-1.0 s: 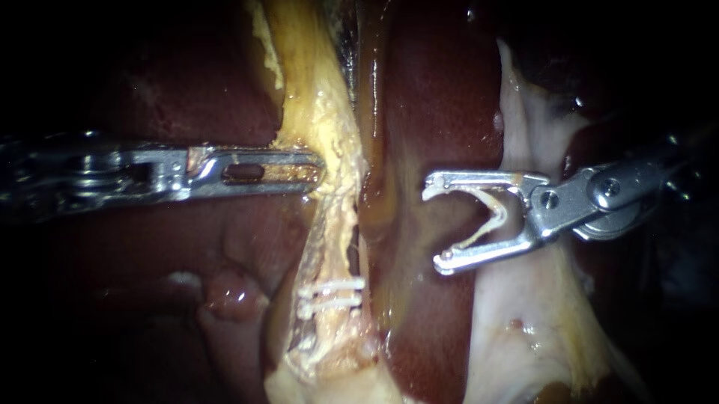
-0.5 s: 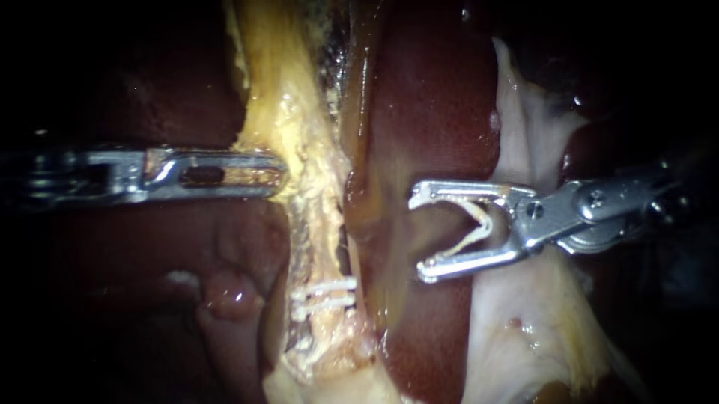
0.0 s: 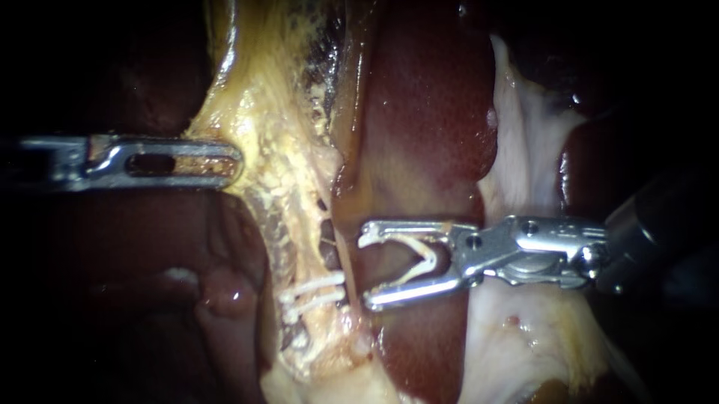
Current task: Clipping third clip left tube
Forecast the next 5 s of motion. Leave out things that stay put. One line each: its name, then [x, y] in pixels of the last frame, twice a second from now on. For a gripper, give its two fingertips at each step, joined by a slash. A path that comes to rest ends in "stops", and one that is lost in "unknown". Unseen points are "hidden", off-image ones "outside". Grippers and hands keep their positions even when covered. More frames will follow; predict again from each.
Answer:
white surgical clip: [402, 263] [377, 261] [352, 260] [336, 265] [320, 272] [304, 279] [287, 284] [266, 274] [269, 251] [268, 238] [283, 233]
yellow gallbladder with duct: [281, 146] [276, 144] [271, 141] stops
left gripper: [242, 164]/[237, 158] [231, 157]/[226, 151] [220, 150]/[216, 145] stops
right gripper: [362, 229]/[366, 302] [339, 230]/[344, 298] [317, 231]/[321, 294] [302, 239]/[307, 302] [283, 250]/[293, 309] [261, 263]/[279, 316] [239, 271]/[262, 318] [221, 262]/[237, 297] [222, 247]/[233, 267] [224, 244]/[229, 253] [242, 239]/[245, 247]

